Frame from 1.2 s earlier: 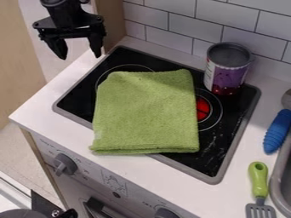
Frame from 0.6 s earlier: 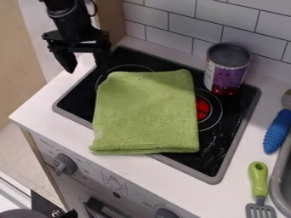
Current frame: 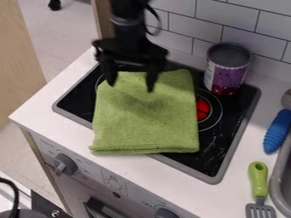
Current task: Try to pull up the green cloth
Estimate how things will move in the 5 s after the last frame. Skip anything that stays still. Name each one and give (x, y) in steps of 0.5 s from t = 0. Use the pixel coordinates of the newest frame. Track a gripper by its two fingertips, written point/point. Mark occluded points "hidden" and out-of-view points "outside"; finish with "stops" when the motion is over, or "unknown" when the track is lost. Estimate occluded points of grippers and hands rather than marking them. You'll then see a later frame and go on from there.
green cloth: (146, 112) (146, 112) (146, 112) (146, 112) (137, 114) (125, 116) (119, 120) (125, 127) (133, 133) (138, 132) (139, 131)
black robot gripper: (111, 86)/(150, 91) (132, 99)/(158, 105) (145, 108)/(156, 111) (148, 115)/(154, 116) (137, 116)/(142, 118) (125, 116)/(129, 118) (119, 119)/(122, 121) (125, 126)/(128, 129) (134, 131)/(137, 134) (139, 125)/(142, 128) (140, 115)/(143, 118)

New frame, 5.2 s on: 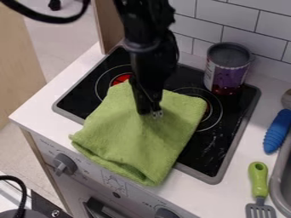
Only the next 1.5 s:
black robot gripper: (140, 112)/(144, 114) (134, 99)/(137, 102) (118, 77)/(131, 90) (102, 59)/(125, 75)

